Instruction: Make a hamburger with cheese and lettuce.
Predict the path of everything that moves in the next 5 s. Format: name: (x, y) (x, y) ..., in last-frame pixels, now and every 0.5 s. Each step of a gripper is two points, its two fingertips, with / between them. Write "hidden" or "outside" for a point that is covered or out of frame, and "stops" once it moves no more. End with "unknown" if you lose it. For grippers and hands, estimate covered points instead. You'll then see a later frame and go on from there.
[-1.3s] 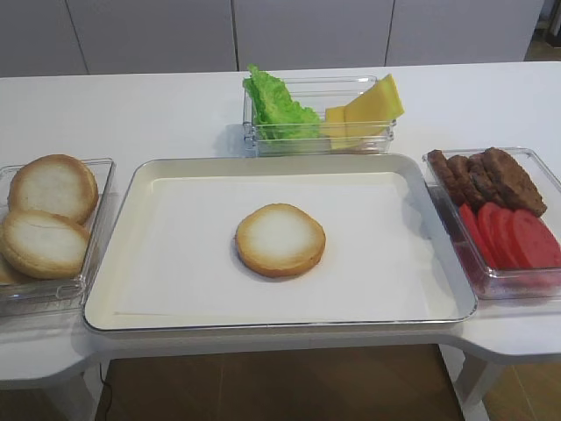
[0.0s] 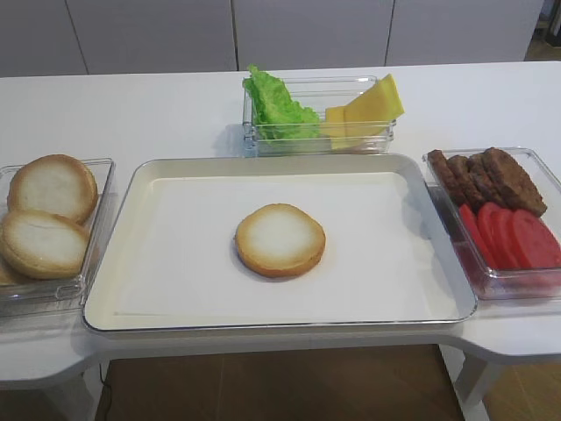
robot's right gripper: outside outside outside (466, 2)/(496, 10) (331, 12)/(357, 16) (268, 60)/(290, 62) (246, 69)/(272, 69) (249, 69)/(274, 69) (249, 73)/(275, 73) (242, 68)/(267, 71) (244, 77)/(266, 79)

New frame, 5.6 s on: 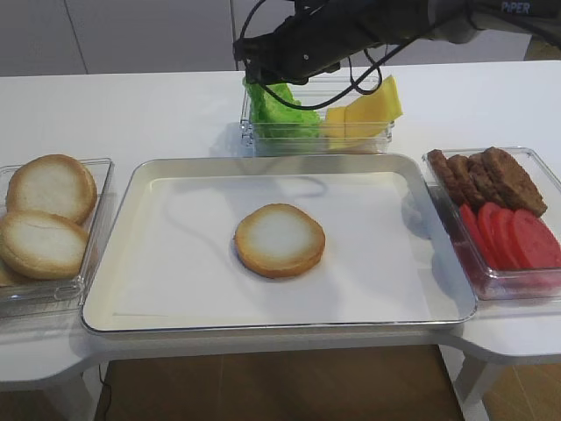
green lettuce leaf: (281, 109) (281, 108) (281, 108) (280, 105) (280, 106) (281, 110) (281, 110) (281, 110) (276, 106) (273, 91) (295, 70)
robot's right gripper: (249, 76)/(262, 78) (251, 68)/(259, 69) (255, 70)/(259, 70) (256, 62)/(258, 63) (256, 46)/(260, 46) (250, 82)/(266, 82) (242, 79)/(264, 81) (257, 83)/(261, 83) (258, 79)/(260, 79) (257, 58)/(260, 58) (293, 30)/(296, 31)

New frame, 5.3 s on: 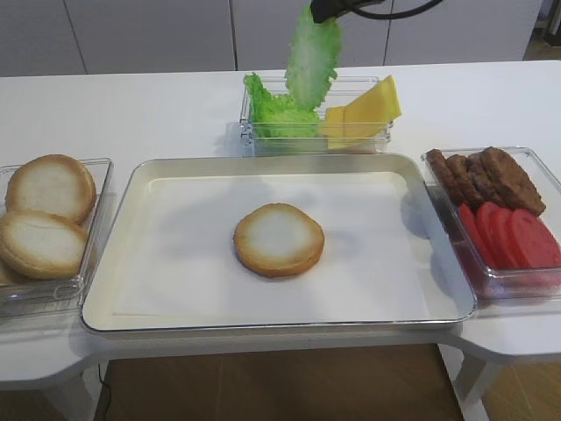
green lettuce leaf: (313, 58) (356, 110) (336, 172) (316, 187) (321, 187) (346, 181) (348, 178) (339, 180) (330, 186) (315, 190) (300, 193)
robot's right gripper: (314, 14)/(317, 14) (346, 64)/(348, 64) (331, 142)/(334, 142) (312, 145)/(315, 144) (317, 152)/(320, 150) (337, 140)/(340, 138) (344, 137)/(347, 135) (331, 141)/(334, 139) (323, 146)/(326, 145) (304, 158)/(306, 157) (287, 161)/(290, 161)

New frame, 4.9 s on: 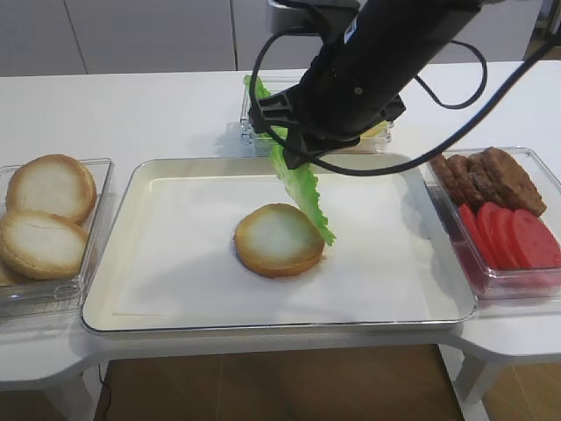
green lettuce leaf: (301, 190) (295, 209) (286, 221) (277, 233) (272, 239) stops
robot's right gripper: (288, 161)/(291, 160) (285, 179)/(288, 178) (269, 179)/(272, 179) (263, 179)/(276, 178) (273, 186)/(296, 182) (360, 147)/(382, 135) (547, 85)/outside outside outside outside outside

